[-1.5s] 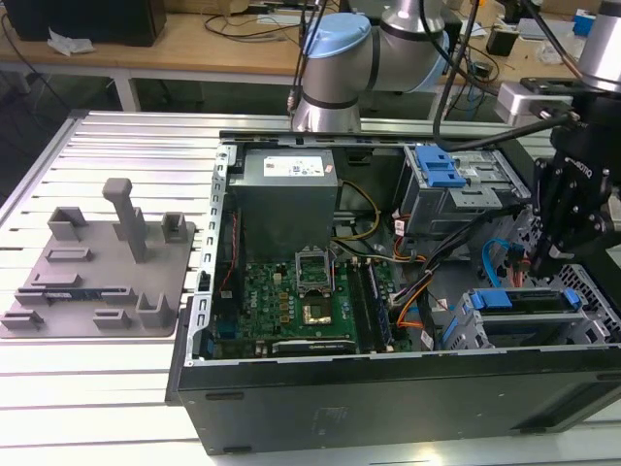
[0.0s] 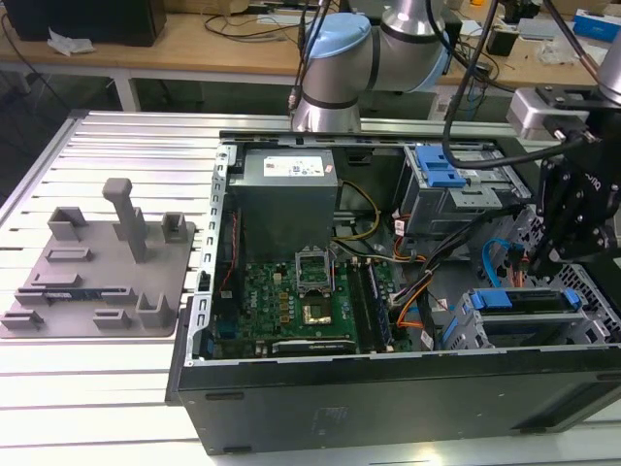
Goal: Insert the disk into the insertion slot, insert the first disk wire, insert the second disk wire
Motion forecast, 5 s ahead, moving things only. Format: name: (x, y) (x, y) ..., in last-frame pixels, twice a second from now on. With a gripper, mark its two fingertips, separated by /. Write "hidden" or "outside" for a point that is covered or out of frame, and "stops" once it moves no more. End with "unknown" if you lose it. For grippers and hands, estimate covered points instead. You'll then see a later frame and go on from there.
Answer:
gripper: (545, 263)/(548, 268) (551, 264)/(554, 269) (553, 265)/(556, 270) (553, 266)/(556, 271) (549, 266)/(552, 271) (548, 266)/(551, 271) (553, 268)/(556, 273) (554, 270)/(557, 275) stops

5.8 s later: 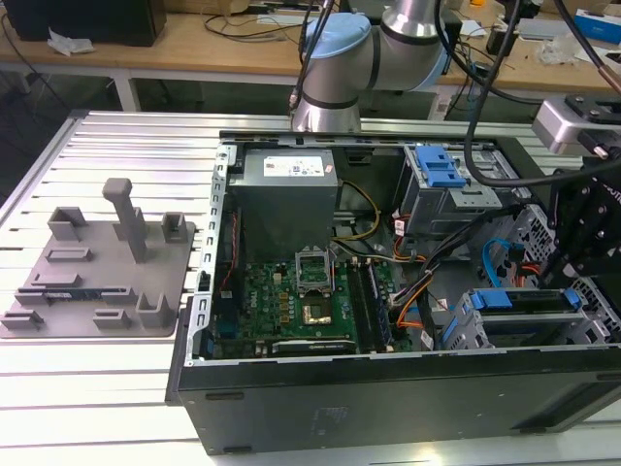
gripper: (556, 276)/(559, 281) (557, 276)/(560, 282) (556, 277)/(559, 282) (555, 279)/(559, 284) (555, 280)/(558, 285) (554, 281)/(558, 286) (554, 282)/(557, 287) (553, 284)/(556, 290) (552, 286)/(555, 291) (551, 289)/(554, 295) (551, 279)/(561, 296)

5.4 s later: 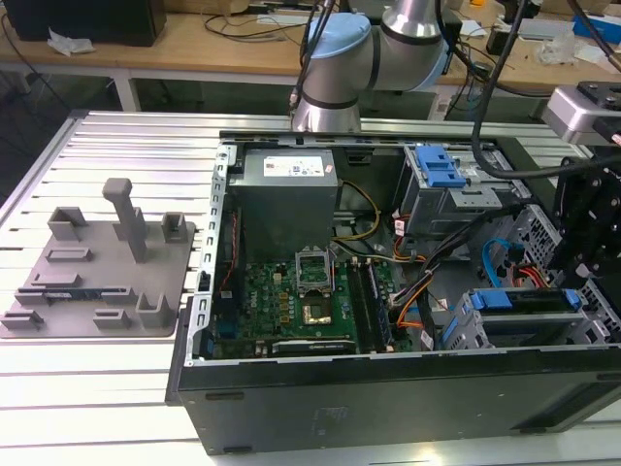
gripper: (560, 268)/(570, 285) (561, 265)/(572, 281) (561, 265)/(572, 281) (561, 265)/(571, 281) (561, 264)/(571, 280) (556, 256)/(566, 271) (551, 248)/(562, 262) (538, 238)/(549, 250) (532, 243)/(543, 254) (524, 244)/(535, 255) (517, 245)/(528, 256)

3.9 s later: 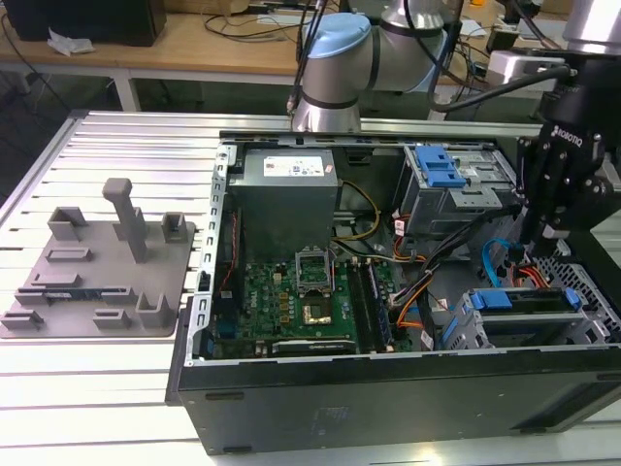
gripper: (531, 241)/(542, 253) (527, 244)/(538, 256) (517, 245)/(528, 256) (517, 246)/(527, 257) (517, 245)/(527, 256) (517, 245)/(527, 256) (517, 246)/(527, 257) (518, 248)/(525, 256) stops

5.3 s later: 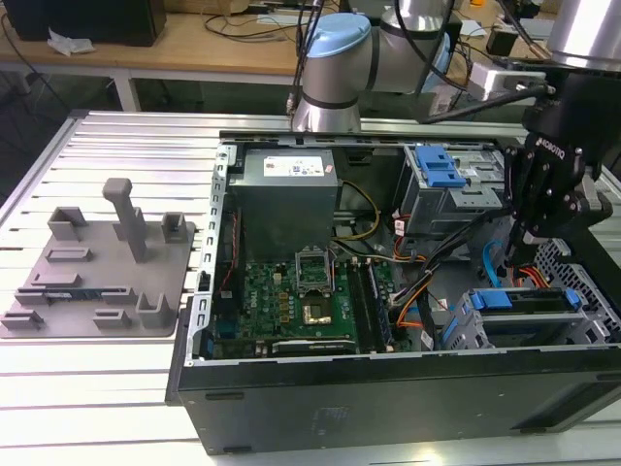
blue SATA data cable: (493, 261) (494, 263) (496, 263) (499, 264) (500, 265) (501, 265) stops
gripper: (519, 252)/(522, 256) (523, 262)/(526, 266) (524, 263)/(527, 267) (529, 265)/(532, 270) (533, 271)/(535, 276) (533, 272)/(536, 277) (534, 272)/(537, 277) (535, 274)/(537, 279) stops

